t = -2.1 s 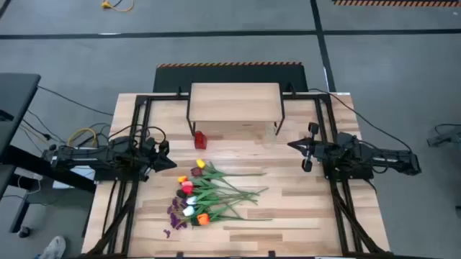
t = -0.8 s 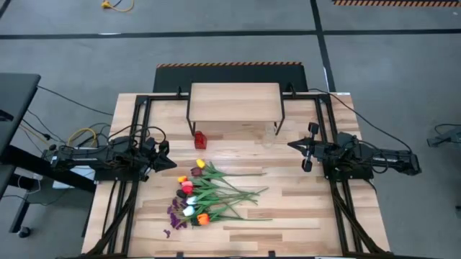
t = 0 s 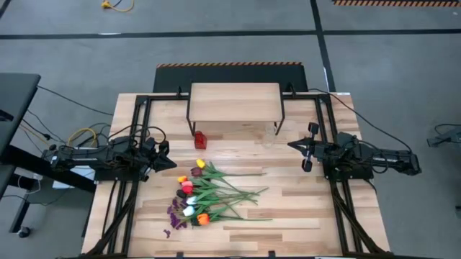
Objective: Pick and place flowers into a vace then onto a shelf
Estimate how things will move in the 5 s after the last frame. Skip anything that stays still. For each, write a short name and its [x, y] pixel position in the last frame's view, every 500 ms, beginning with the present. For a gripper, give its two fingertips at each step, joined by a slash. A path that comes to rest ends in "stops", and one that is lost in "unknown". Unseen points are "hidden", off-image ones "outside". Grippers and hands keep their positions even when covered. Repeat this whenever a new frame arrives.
robot's left gripper: [177, 166]/[177, 166] [177, 166]/[177, 166] [177, 166]/[177, 166] [178, 162]/[178, 162] [167, 182]/[167, 182] [172, 187]/[172, 187] [177, 189]/[177, 189] stops
robot's right gripper: [287, 144]/[287, 144] [287, 144]/[287, 144] [287, 144]/[287, 144] [287, 143]/[287, 143] [290, 153]/[290, 153] [294, 162]/[294, 162] [296, 164]/[296, 164] [286, 164]/[285, 161] [262, 179]/[261, 175] [238, 181]/[238, 178] [219, 178]/[219, 175]

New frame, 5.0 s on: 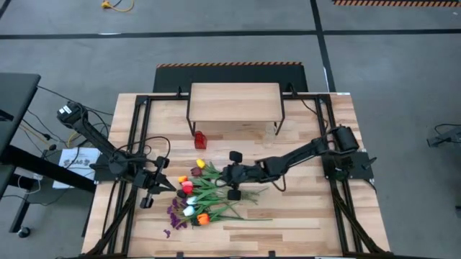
dark red tulip: [220, 173] [220, 173] [220, 173] [220, 173] [220, 174] [221, 175] [226, 177] [228, 175] [234, 156] [249, 127] [271, 111]
robot's right gripper: [219, 178]/[219, 175] [221, 177]/[222, 175] [224, 175]/[224, 173] [225, 177]/[225, 174] [225, 177]/[226, 175] [226, 178]/[226, 178] [232, 179]/[232, 179] [232, 175]/[232, 175] [238, 151]/[238, 151] [249, 129]/[249, 129] [267, 112]/[267, 112]

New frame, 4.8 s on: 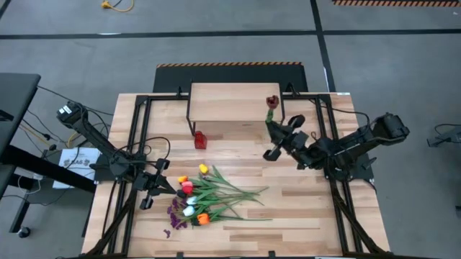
dark red tulip: [271, 117] [271, 102] [266, 102] [265, 103] [266, 103] [265, 106] [261, 113] stops
robot's right gripper: [266, 120]/[266, 120] [266, 104]/[266, 104] [262, 105]/[262, 105] [263, 106]/[263, 106] [263, 107]/[265, 106] [262, 109]/[265, 107] [262, 110]/[267, 107] [251, 142]/[255, 136] [237, 189]/[236, 182] [243, 209]/[243, 202] [238, 225]/[239, 219]

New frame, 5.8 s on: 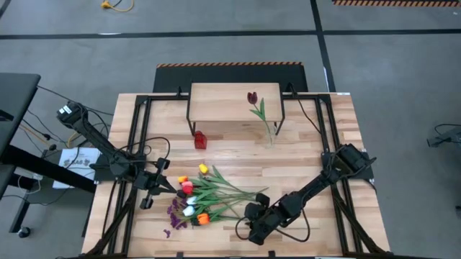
black tulip: [225, 219] [225, 219] [230, 222] [233, 229] [220, 231] [201, 195] [191, 170] [246, 132] [261, 106] [274, 101] [269, 101]
orange tulip: [225, 208] [225, 208] [231, 207] [236, 206] stops
robot's right gripper: [246, 224]/[248, 218] [247, 223]/[248, 219] [248, 219]/[248, 219] [260, 232]/[260, 232] [244, 231]/[244, 231] [227, 187]/[227, 187] [210, 172]/[210, 172] [249, 137]/[249, 137] [266, 115]/[266, 115] [275, 115]/[275, 115] [266, 115]/[266, 115]

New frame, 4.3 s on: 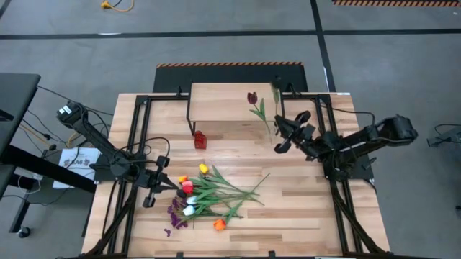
black tulip: [277, 101] [271, 101] [265, 100] [262, 95] [261, 95] [260, 97] [259, 113] [254, 127] [254, 140] [251, 143] [250, 140]
robot's left gripper: [178, 189]/[178, 189] [178, 189]/[178, 189] [178, 189]/[178, 189] [178, 189]/[178, 189] [178, 189]/[178, 189] [179, 184]/[179, 184] [195, 150]/[195, 153] [240, 144]/[239, 154] [249, 141]/[247, 151] [257, 143]/[255, 153] [256, 144]/[254, 153]
robot's right gripper: [276, 116]/[276, 116] [273, 113]/[273, 113] [264, 115]/[264, 115] [265, 111]/[265, 111] [264, 112]/[264, 112] [264, 114]/[264, 114] [262, 126]/[262, 126] [260, 139]/[260, 139] [260, 148]/[260, 148] stops

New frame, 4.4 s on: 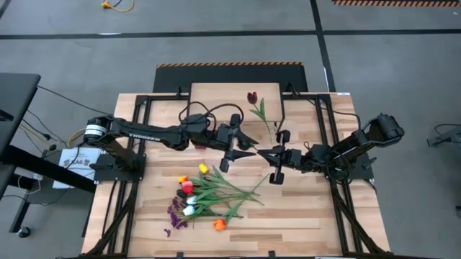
black tulip: [251, 143] [250, 140] [250, 137] [250, 135] [254, 127] [259, 120] [262, 114] [264, 115] [264, 116] [262, 118] [260, 120]
robot's left gripper: [257, 144]/[255, 154] [256, 144]/[254, 153] [255, 144]/[255, 144] [256, 137]/[256, 137] [257, 123]/[257, 123] [264, 117]/[264, 117] [264, 113]/[264, 113] [267, 116]/[267, 116] [266, 115]/[266, 116] [267, 115]/[266, 118] [266, 117]/[266, 121]
robot's right gripper: [257, 151]/[257, 151] [257, 150]/[257, 150] [257, 151]/[257, 151] [260, 146]/[263, 139] [272, 147]/[278, 136] stops

